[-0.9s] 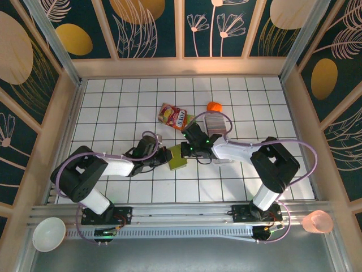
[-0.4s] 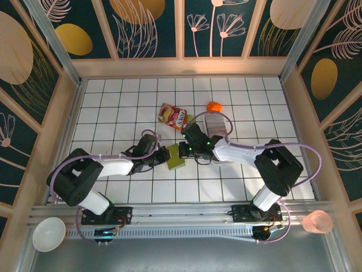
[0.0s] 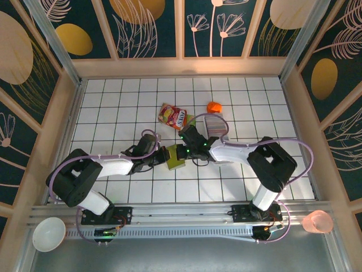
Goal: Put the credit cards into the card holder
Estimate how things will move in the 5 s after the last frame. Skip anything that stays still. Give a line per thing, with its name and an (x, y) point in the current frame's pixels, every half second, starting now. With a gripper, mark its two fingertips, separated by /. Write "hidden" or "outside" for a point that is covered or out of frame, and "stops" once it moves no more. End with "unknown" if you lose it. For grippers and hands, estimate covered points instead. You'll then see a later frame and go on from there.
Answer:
robot's left gripper: (168, 155)/(168, 155) (168, 155)/(168, 155) (168, 155)/(168, 155) (168, 155)/(168, 155) (168, 155)/(168, 155) (162, 151)/(162, 151) (141, 136)/(152, 130) (119, 122)/(139, 114) (97, 130)/(117, 123) (96, 127)/(116, 122) (92, 126)/(113, 121)
robot's right gripper: (179, 153)/(179, 153) (178, 153)/(178, 153) (178, 153)/(178, 153) (177, 153)/(177, 153) (177, 154)/(177, 154) (177, 154)/(177, 154) (163, 144)/(172, 145) (193, 117)/(207, 113) (252, 121)/(267, 124) (245, 125)/(260, 127) (245, 122)/(264, 125)

